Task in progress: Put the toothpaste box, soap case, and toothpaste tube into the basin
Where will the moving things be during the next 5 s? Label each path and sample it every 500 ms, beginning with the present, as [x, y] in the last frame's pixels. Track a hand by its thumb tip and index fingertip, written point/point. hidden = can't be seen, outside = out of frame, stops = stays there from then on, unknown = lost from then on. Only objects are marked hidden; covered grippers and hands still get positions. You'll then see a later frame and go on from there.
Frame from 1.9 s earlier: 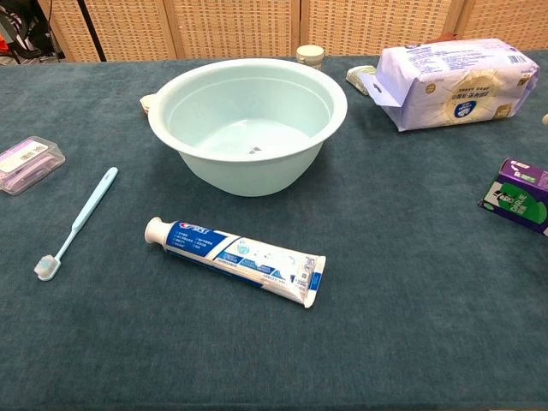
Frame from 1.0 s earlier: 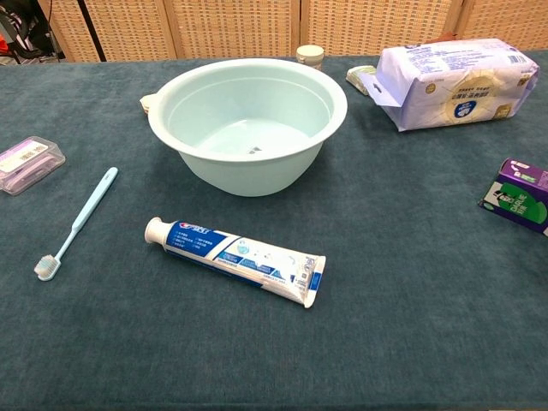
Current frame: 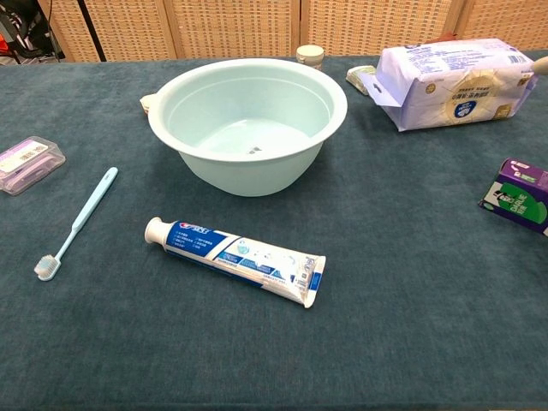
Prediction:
purple toothpaste box: [529, 199] [529, 199] [529, 199] [530, 199] [532, 200] [536, 198] [536, 184] [528, 163] [500, 129] [449, 100] [374, 74]
right robot hand: [546, 167]/[533, 67] [546, 191]/[529, 96] [546, 211]/[525, 121] [546, 221]/[527, 141] [546, 224]/[538, 160] [546, 220]/[546, 163] [546, 207]/[546, 149] [546, 186]/[540, 126] [522, 153]/[501, 93] [456, 122]/[432, 64] [383, 98]/[355, 40]

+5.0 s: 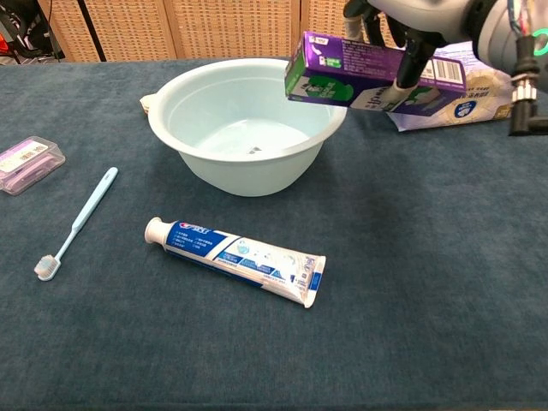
purple toothpaste box: [374, 74] [306, 71] [266, 83] [258, 94] [238, 106] [220, 107] [227, 115] [234, 120] stops
right robot hand: [383, 98]/[355, 40] [318, 98]/[285, 36] [282, 113]/[247, 51] [272, 120]/[237, 63] [253, 129]/[218, 74] [246, 130]/[199, 60] [263, 119]/[205, 30] [328, 98]/[285, 5] [439, 123]/[390, 3] [519, 160]/[494, 40] outside

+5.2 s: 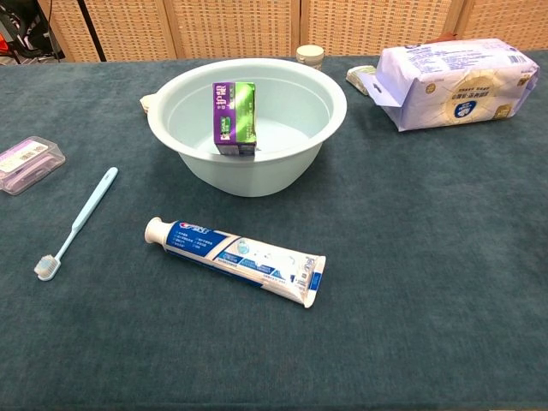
clear lilac soap case: [27, 164] [27, 164] [27, 164] [27, 164] [26, 165] [26, 165] [23, 162] [22, 143] [54, 96] [107, 36] [165, 53]
left robot hand: outside outside outside [0, 192]/[18, 118] [0, 195]/[38, 134] [0, 189]/[38, 136] [0, 186]/[38, 135] [0, 170]/[35, 116] [35, 129]/[66, 70] [94, 76]/[119, 12] [151, 93]/[177, 18]

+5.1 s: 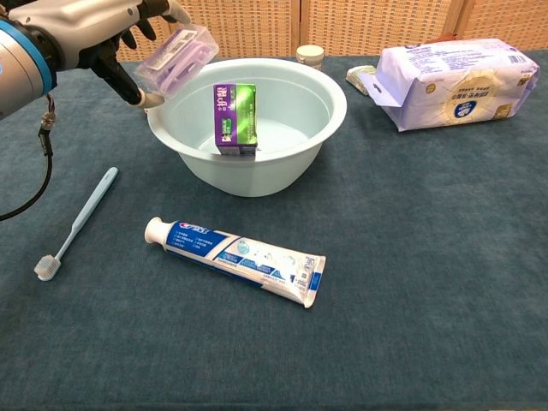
clear lilac soap case: [176, 61] [218, 144] stops
left robot hand: [163, 100]/[188, 22] [159, 121]/[181, 39] [120, 125]/[148, 29] [14, 172]/[59, 73] outside [0, 261]/[20, 158] [51, 272]/[93, 172] [107, 282]/[163, 191] [144, 284]/[192, 206] [166, 284]/[209, 214] [179, 276]/[208, 228]

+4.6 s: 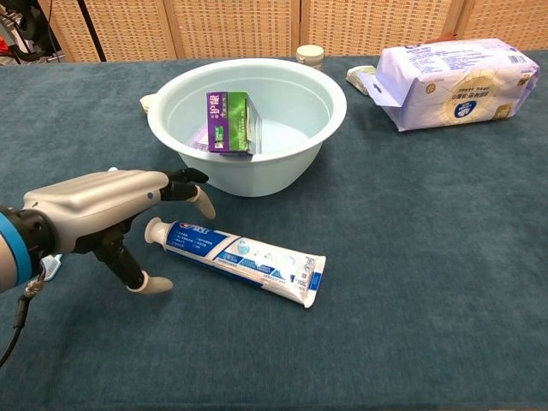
blue and white toothpaste tube: [238, 259] [236, 261] [232, 250] [216, 225] [145, 155] [115, 87] [126, 38] [172, 36] [182, 78] [166, 123] [205, 127]
left robot hand: [171, 285]/[213, 217] [182, 273]/[206, 233] [182, 257]/[202, 223] [171, 230]/[189, 196] [124, 165]/[147, 129] [90, 81]/[112, 45] [96, 20]/[118, 5] [144, 18]/[162, 0] [177, 50]/[194, 0] [165, 66]/[190, 0] [105, 80]/[125, 0]

